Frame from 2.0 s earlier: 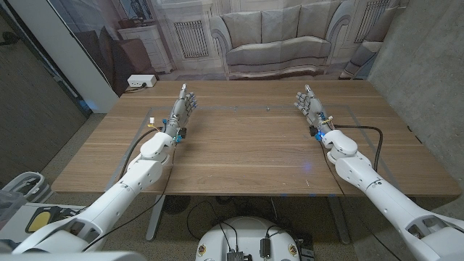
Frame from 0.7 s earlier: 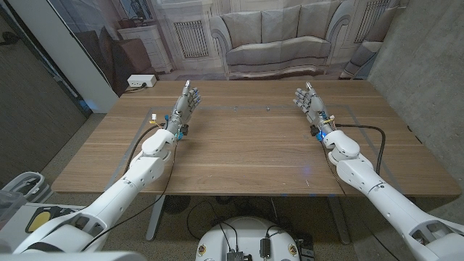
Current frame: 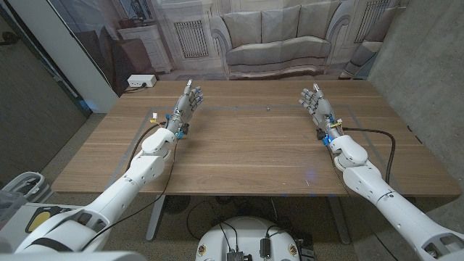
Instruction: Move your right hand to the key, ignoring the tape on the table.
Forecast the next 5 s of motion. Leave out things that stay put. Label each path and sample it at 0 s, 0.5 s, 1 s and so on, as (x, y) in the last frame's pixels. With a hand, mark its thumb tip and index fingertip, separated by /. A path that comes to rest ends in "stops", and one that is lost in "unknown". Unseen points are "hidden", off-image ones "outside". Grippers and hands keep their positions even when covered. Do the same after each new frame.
right robot hand: (315, 84)/(304, 90) (320, 87)/(309, 92) (326, 89)/(313, 93) (329, 90)/(317, 95) (334, 93)/(321, 97) (340, 96)/(326, 100) (344, 98)/(331, 101) (347, 100)/(332, 103) (349, 102)/(335, 104) (350, 104)/(337, 106) (350, 106)/(338, 109)

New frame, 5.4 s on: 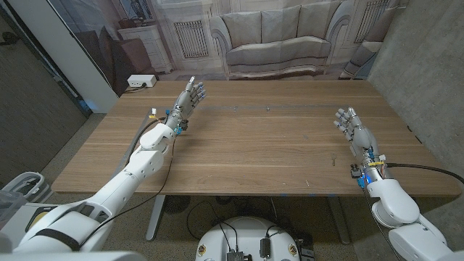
right robot hand: (350, 108)/(339, 110) (348, 108)/(341, 110) (345, 107)/(342, 110) (344, 107)/(344, 109) (342, 110)/(343, 109) (339, 113)/(341, 109) (335, 115)/(341, 109) (332, 116)/(340, 108) (329, 117)/(340, 107) (326, 120)/(339, 108) (323, 122)/(337, 111)

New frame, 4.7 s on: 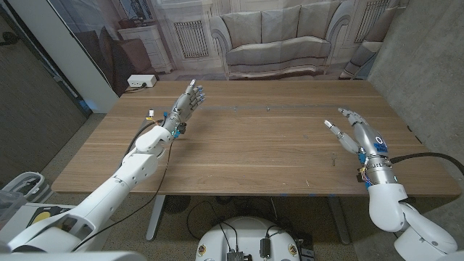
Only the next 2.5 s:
right robot hand: (325, 121)/(339, 109) (321, 123)/(335, 112) (318, 126)/(332, 114) (314, 129)/(330, 117) (313, 134)/(329, 123) (313, 137)/(329, 128)

